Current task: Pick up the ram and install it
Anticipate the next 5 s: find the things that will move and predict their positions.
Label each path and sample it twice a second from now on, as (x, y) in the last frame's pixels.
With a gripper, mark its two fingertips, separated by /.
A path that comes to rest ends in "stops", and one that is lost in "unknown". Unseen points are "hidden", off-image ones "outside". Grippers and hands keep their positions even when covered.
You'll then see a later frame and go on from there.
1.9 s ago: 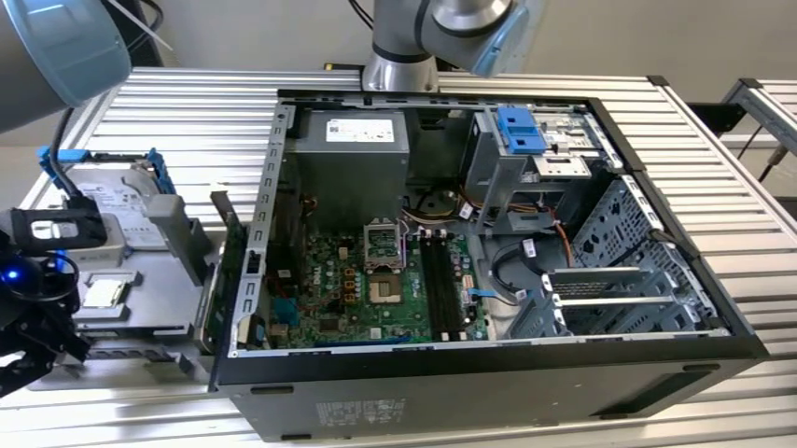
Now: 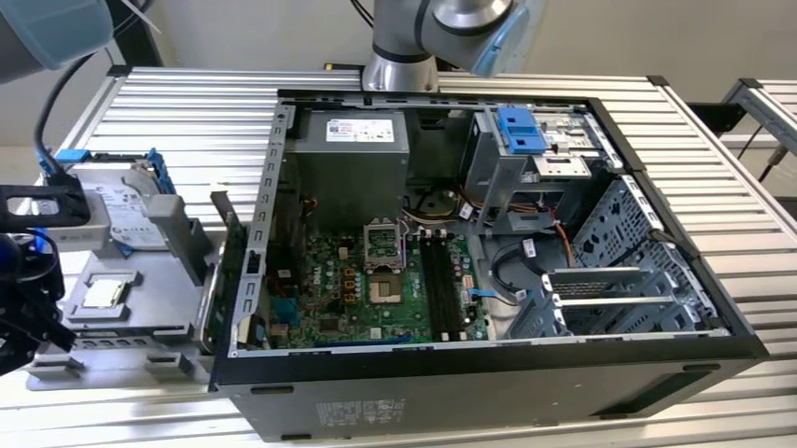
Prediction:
RAM stick: (92, 345) (87, 341) (81, 337) (73, 333) (66, 327) (58, 321) (52, 315) (45, 309) (38, 303) (31, 298) (26, 294)
gripper: (59, 352)/(59, 352) (55, 349)/(55, 349) (49, 345)/(49, 345) (42, 341)/(42, 341) (33, 335)/(33, 335) (24, 329)/(24, 329) (15, 323)/(15, 323) (6, 318)/(6, 318) outside outside outside

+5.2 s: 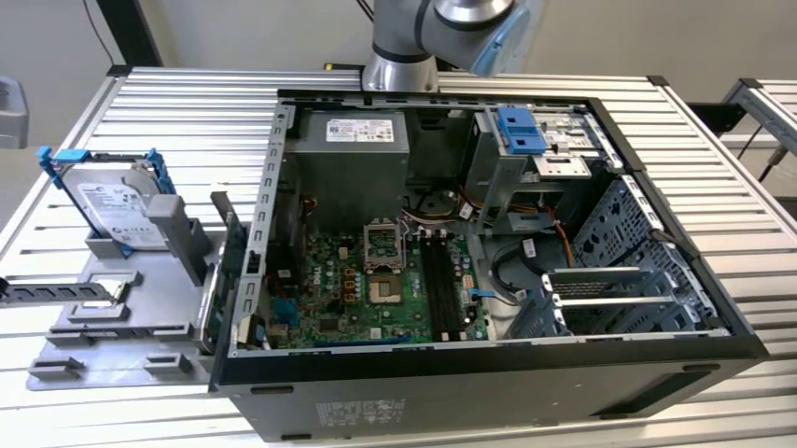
RAM stick: (24, 292) (18, 289) (12, 285) (6, 277) (2, 269) (0, 259) (0, 251) (0, 242) stops

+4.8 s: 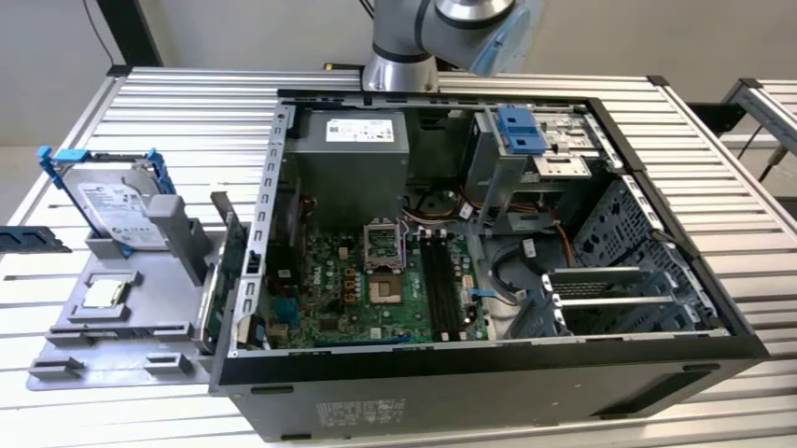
RAM stick: (0, 240) (0, 235) (0, 232) (0, 232) (0, 231) (0, 230) (15, 230) (31, 229) (51, 229) (78, 228) (105, 227)
gripper: outside outside outside outside outside outside outside outside (20, 236)/(20, 236) (47, 235)/(47, 235) (73, 234)/(73, 234)

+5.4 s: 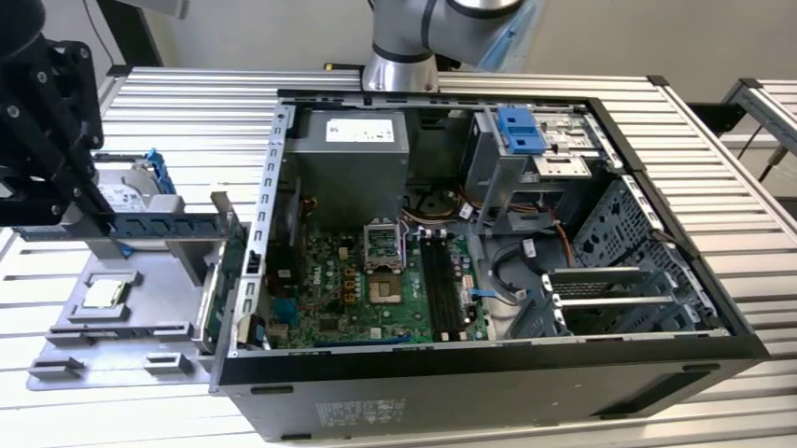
RAM stick: (127, 227) (147, 226) (167, 226) (187, 225) (192, 225) (193, 225) (196, 225) (203, 225) (229, 224) (255, 224) (280, 223)
gripper: (94, 233)/(94, 233) (121, 232)/(121, 232) (146, 231)/(146, 231) (166, 230)/(166, 230) (167, 230)/(167, 230) (168, 230)/(168, 230) (169, 230)/(169, 230) (179, 229)/(179, 229) (202, 228)/(202, 228) (229, 227)/(229, 227) (259, 226)/(259, 226)

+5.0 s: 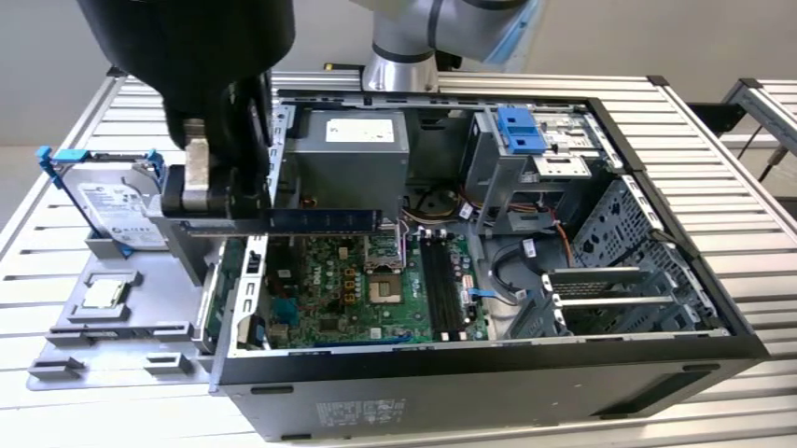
RAM stick: (280, 223) (312, 221) (340, 220) (366, 219) (396, 218) (422, 217) (451, 216) (476, 215) (497, 214) (518, 214) (532, 214)
gripper: (259, 226)/(259, 226) (292, 225)/(292, 225) (323, 223)/(323, 223) (351, 222)/(351, 222) (379, 221)/(379, 221) (405, 220)/(405, 220) (432, 219)/(432, 219) (459, 217)/(459, 217) (484, 216)/(484, 216) (506, 215)/(506, 215) (517, 215)/(517, 215)

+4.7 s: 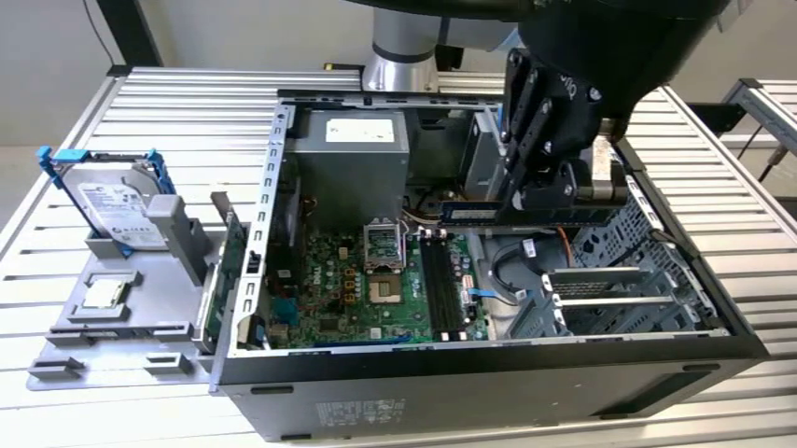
RAM stick: (527, 214) (533, 214) (536, 214) (535, 214) (534, 211) (530, 203) (526, 193) (522, 180) (517, 168) (513, 154) (509, 145)
gripper: (512, 215)/(512, 215) (517, 215)/(517, 215) (517, 215)/(517, 215) (517, 215)/(517, 215) (516, 212)/(516, 212) (513, 202)/(513, 202) (508, 191)/(508, 191) (503, 178)/(503, 178) (498, 166)/(498, 166) (494, 154)/(494, 154) (490, 144)/(490, 144)

